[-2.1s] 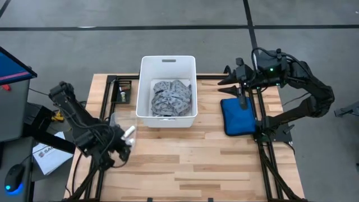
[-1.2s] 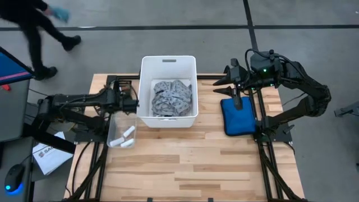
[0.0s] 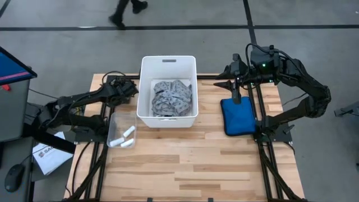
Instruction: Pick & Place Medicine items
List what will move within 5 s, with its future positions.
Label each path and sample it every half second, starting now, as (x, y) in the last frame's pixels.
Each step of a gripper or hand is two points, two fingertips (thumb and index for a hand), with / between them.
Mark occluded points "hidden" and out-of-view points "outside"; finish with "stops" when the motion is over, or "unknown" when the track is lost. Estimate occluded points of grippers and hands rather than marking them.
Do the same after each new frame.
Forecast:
robot's left gripper: (115, 90)/(119, 85) (119, 67)/(122, 62) (151, 90)/(149, 95) (148, 149)/(145, 153) (142, 146)/(141, 146) (139, 143)/(139, 143) (141, 138)/(141, 138) (142, 134)/(142, 134) (139, 131)/(139, 131) (140, 126)/(140, 126) (141, 124)/(141, 124)
robot's right gripper: (213, 84)/(214, 79) (213, 84)/(213, 79) (212, 85)/(213, 80) (205, 93)/(205, 88) (208, 89)/(209, 84) (212, 82)/(213, 77) stops

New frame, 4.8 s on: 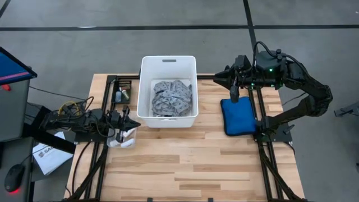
robot's right gripper: (213, 80)/(214, 76) (212, 86)/(212, 81) (217, 125)/(213, 121) (222, 131)/(219, 126) (224, 124)/(223, 120) stops

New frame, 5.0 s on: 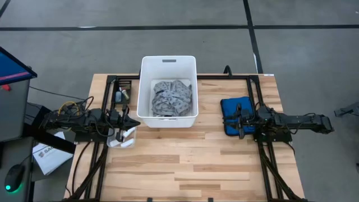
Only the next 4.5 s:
human hand: outside outside outside (0, 195)/(5, 185) (2, 182)/(15, 166) (1, 183)/(13, 167) stops

